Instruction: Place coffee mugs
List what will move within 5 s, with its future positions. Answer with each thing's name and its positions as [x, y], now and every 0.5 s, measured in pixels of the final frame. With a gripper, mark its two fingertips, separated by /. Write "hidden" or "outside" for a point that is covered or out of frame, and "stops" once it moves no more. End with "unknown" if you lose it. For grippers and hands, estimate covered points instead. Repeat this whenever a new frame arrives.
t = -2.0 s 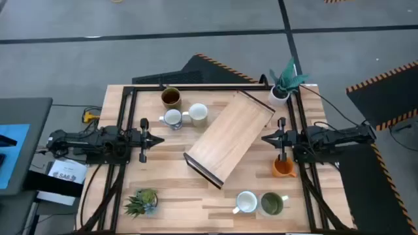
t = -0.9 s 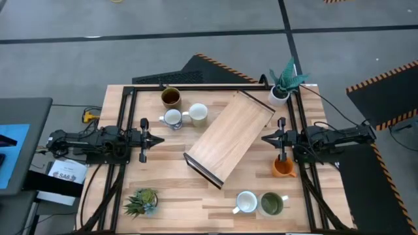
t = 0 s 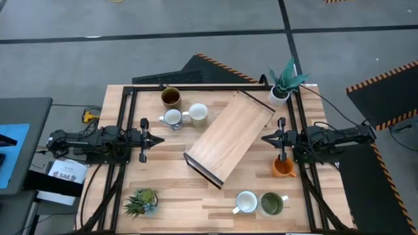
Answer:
robot's left gripper: [165, 141]/[165, 141] [165, 141]/[165, 141] [165, 141]/[165, 141] [165, 141]/[165, 141] [164, 140]/[164, 140] [165, 141]/[165, 141] [165, 141]/[165, 141] [165, 141]/[165, 141] [163, 137]/[163, 137] [158, 108]/[161, 113] [163, 106]/[168, 110]

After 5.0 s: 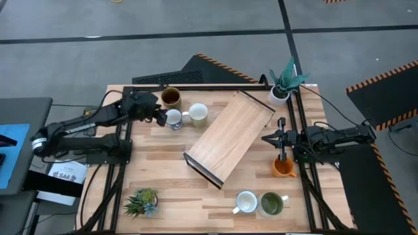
blue patterned mug: [172, 119] [172, 119] [173, 121] [174, 124] [197, 126] [203, 147] stops
robot's left gripper: [163, 106]/[168, 110] [163, 110]/[169, 113] [167, 116]/[172, 118] [170, 119]/[170, 119] [195, 119]/[195, 119] [202, 136]/[202, 136] [199, 141]/[199, 141] [198, 138]/[199, 142] [200, 126]/[202, 133] [192, 116]/[195, 124] [184, 139]/[184, 147]

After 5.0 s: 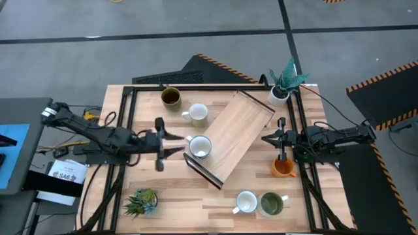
robot's left gripper: [184, 139]/[184, 147] [174, 135]/[175, 143] stops
robot's right gripper: [261, 139]/[261, 137] [281, 126]/[280, 124] [266, 119]/[266, 116] [287, 145]/[290, 141] [285, 164]/[287, 160] [284, 161]/[285, 157] [283, 161]/[284, 156] [282, 161]/[284, 156] [282, 158]/[282, 153] [280, 159]/[280, 155] [283, 153]/[283, 152]

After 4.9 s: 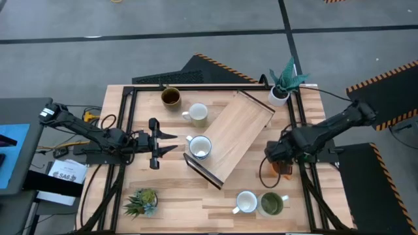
orange mug: [281, 166] [257, 160] [242, 162] [229, 164] [225, 164] stops
robot's right gripper: [282, 156]/[283, 155] [259, 148]/[259, 147] [234, 151]/[234, 150] [230, 154]/[230, 152] [226, 155]/[226, 152] [228, 149]/[227, 146] [255, 133]/[255, 130] [251, 139]/[252, 136] [248, 141]/[248, 138] [256, 137]/[256, 134] [256, 133]/[256, 130]

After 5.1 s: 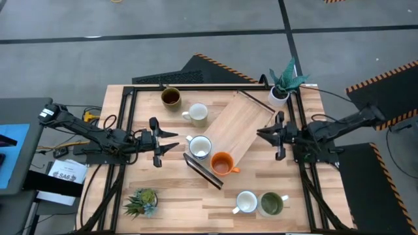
white mug with green interior: [271, 204] [271, 204] [271, 204] [271, 204] [271, 204] [272, 203] [276, 196] [255, 147] [233, 121] [224, 130] [222, 133]
robot's right gripper: [257, 133]/[257, 131] [263, 154]/[263, 148] [271, 185]/[271, 179] [273, 195]/[273, 188] [272, 195]/[272, 189] [272, 196]/[272, 190] [274, 190]/[274, 188] [257, 128]/[258, 127] [235, 113]/[235, 112] [225, 121]/[225, 120] [222, 126]/[224, 122]

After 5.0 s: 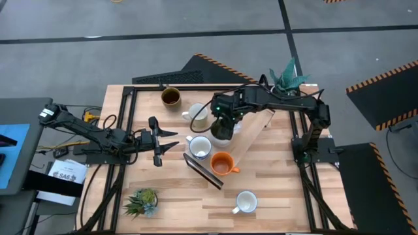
robot's left gripper: [178, 134]/[179, 141] [178, 134]/[179, 141] [178, 134]/[179, 141] [178, 134]/[179, 141] [178, 134]/[179, 141] [178, 134]/[179, 141] [178, 134]/[179, 141] [177, 131]/[179, 139] [179, 128]/[181, 135] [176, 98]/[180, 103] [188, 98]/[192, 101]
robot's right gripper: [222, 126]/[224, 122] [217, 123]/[219, 119] [230, 111]/[230, 110] [236, 117]/[236, 117] [233, 123]/[233, 123] [230, 126]/[230, 126] [230, 125]/[230, 124] [248, 118]/[248, 118] [248, 129]/[248, 129] stops

